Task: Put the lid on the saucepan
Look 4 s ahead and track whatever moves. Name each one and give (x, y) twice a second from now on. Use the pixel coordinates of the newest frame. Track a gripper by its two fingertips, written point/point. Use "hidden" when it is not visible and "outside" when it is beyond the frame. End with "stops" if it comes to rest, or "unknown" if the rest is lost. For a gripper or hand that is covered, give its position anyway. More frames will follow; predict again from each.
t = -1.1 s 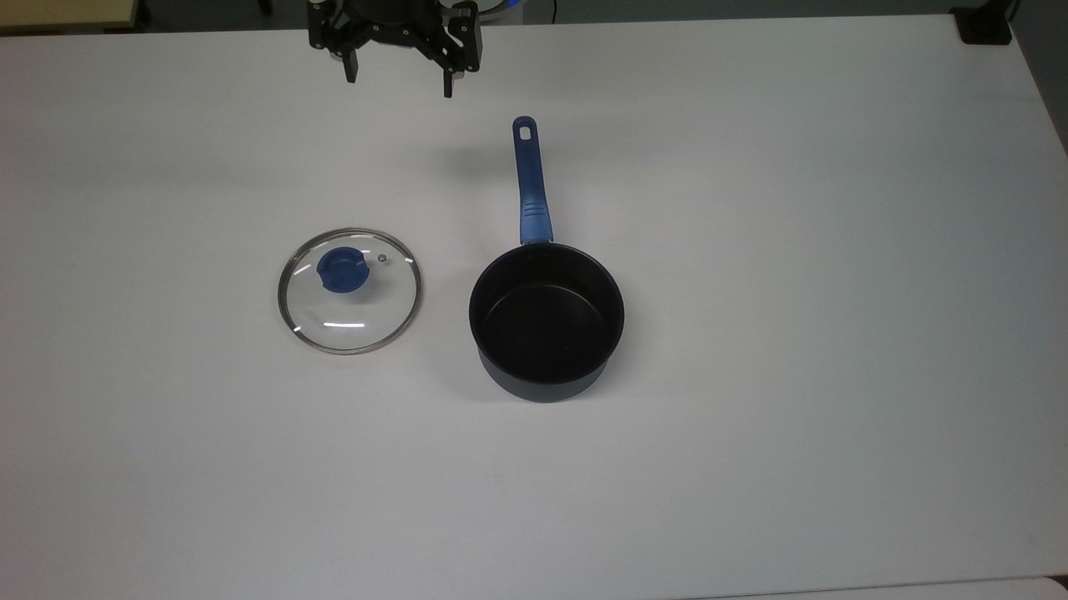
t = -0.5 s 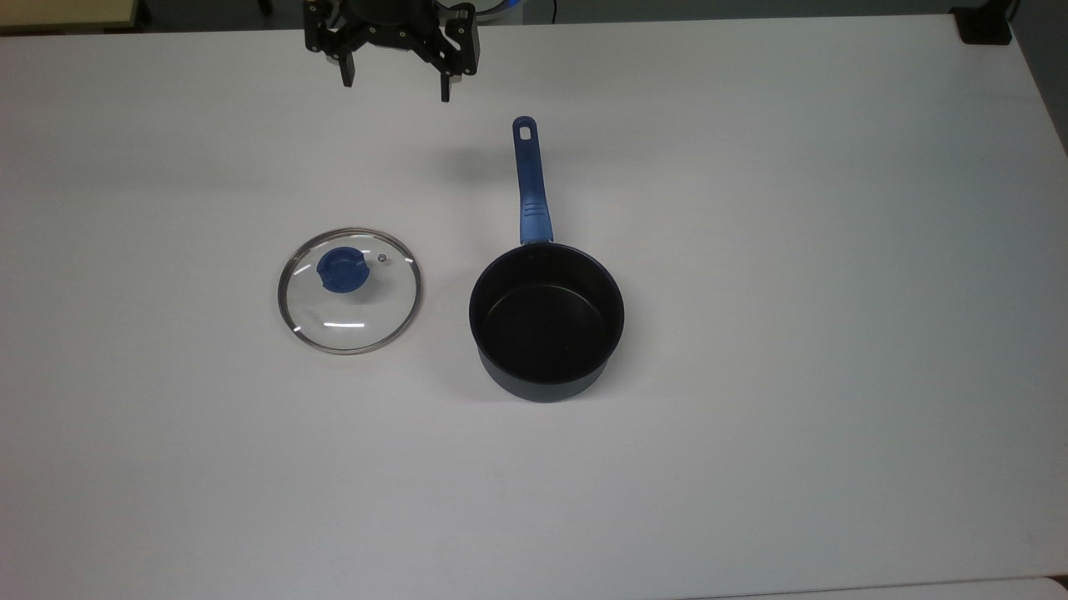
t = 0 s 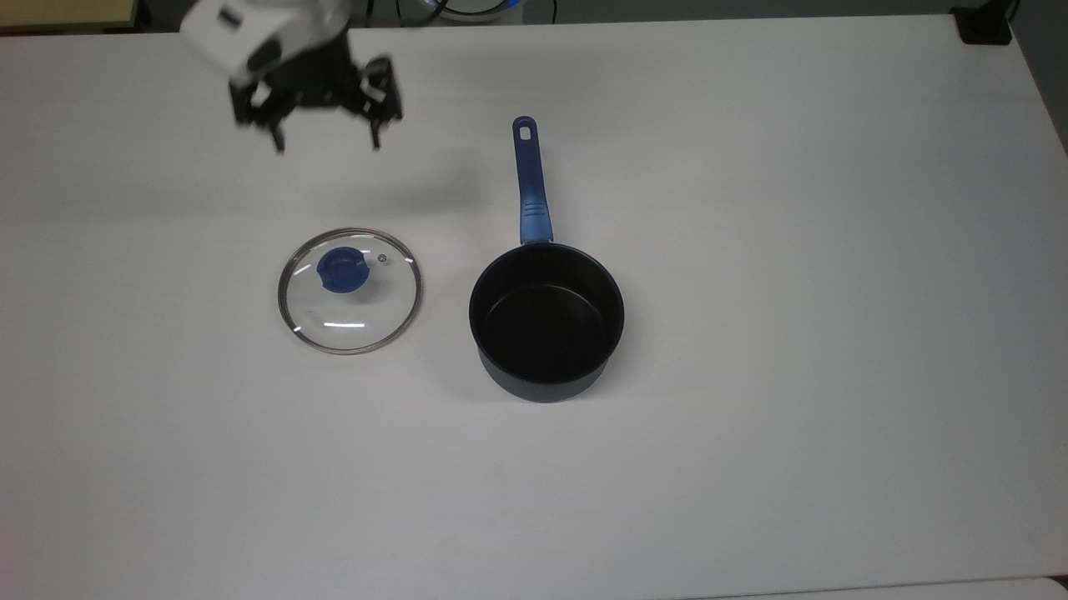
glass lid with blue knob: (349, 290) (349, 290) (349, 290) (348, 289) (364, 282) (429, 264) (527, 278) (547, 304) (547, 313)
gripper: (284, 141)/(370, 138) (294, 223)/(369, 205) (299, 265)/(370, 246) (309, 276)/(366, 260) (315, 263)/(362, 253) (371, 235)/(425, 232) (502, 257)/(555, 253) (519, 281)/(570, 278) (501, 281)/(583, 277)

